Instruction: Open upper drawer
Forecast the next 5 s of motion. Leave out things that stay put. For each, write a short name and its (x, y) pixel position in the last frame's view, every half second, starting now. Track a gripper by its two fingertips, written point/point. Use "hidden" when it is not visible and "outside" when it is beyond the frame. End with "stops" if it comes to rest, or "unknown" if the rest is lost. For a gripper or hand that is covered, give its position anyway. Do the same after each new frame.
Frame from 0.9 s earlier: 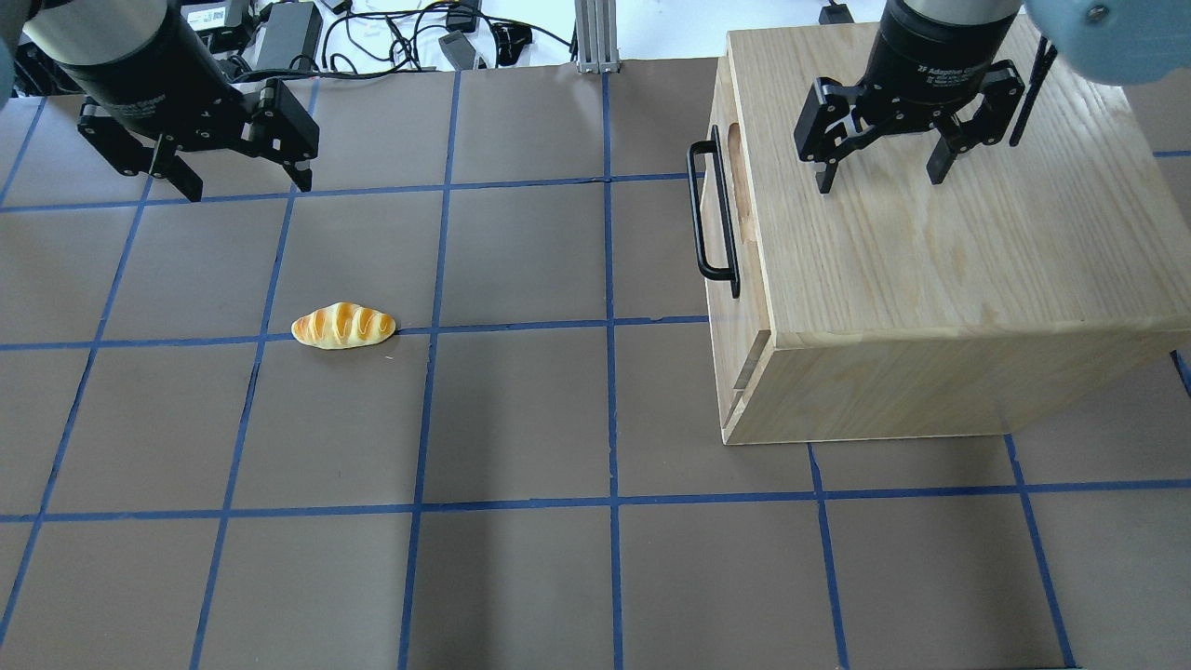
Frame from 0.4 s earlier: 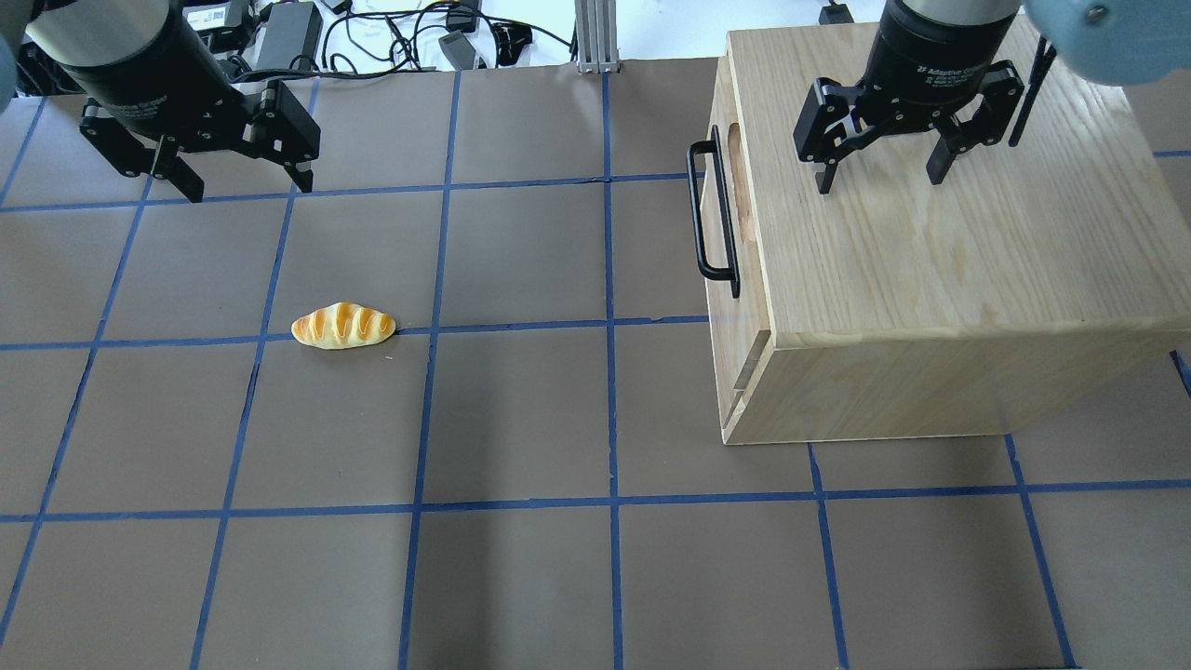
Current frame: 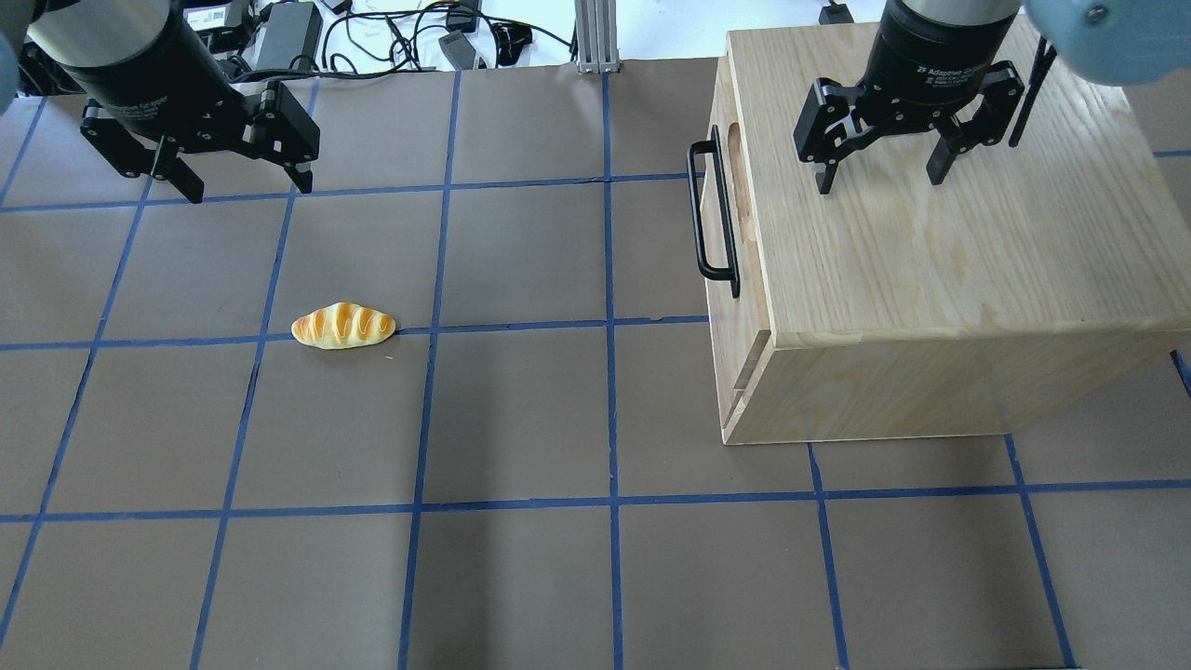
wooden upper drawer with black handle: (893, 218) (893, 218) (893, 218) (893, 218) (893, 218) (893, 218) (893, 218) (889, 218) (883, 218) (878, 218) (836, 219)
robot's left gripper: (205, 194)/(305, 185) (220, 199)/(318, 190) (280, 192)/(374, 177) (400, 193)/(485, 169) (524, 194)/(603, 159) (602, 215)/(679, 177) (628, 234)/(704, 197) (633, 238)/(708, 203) (634, 241)/(708, 207) (616, 235)/(691, 205) (580, 222)/(656, 198)

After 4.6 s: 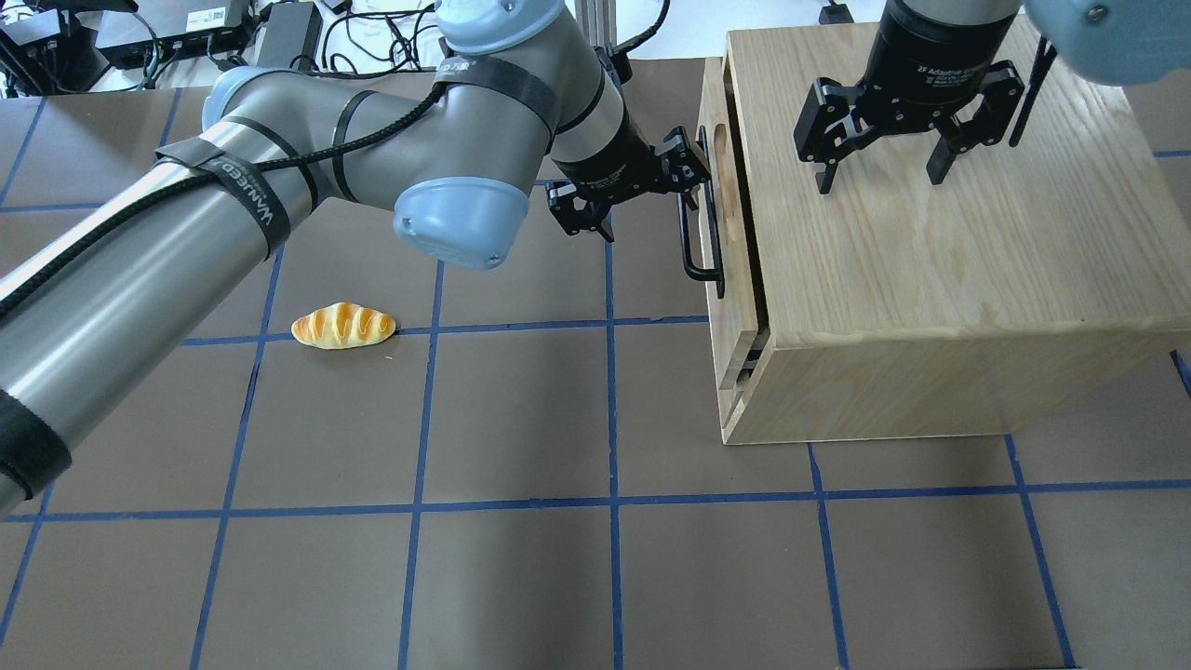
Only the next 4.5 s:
wooden upper drawer with black handle: (876, 218) (826, 220) (779, 222) (755, 223) (725, 224) (707, 225) (692, 225) stops
robot's left gripper: (609, 232)/(684, 205) (570, 219)/(645, 195) (521, 233)/(594, 212) (486, 227)/(560, 206) (471, 229)/(545, 207) (443, 234)/(518, 213) (372, 222)/(453, 196) (186, 205)/(287, 189) (204, 202)/(310, 197) (228, 196)/(331, 186)

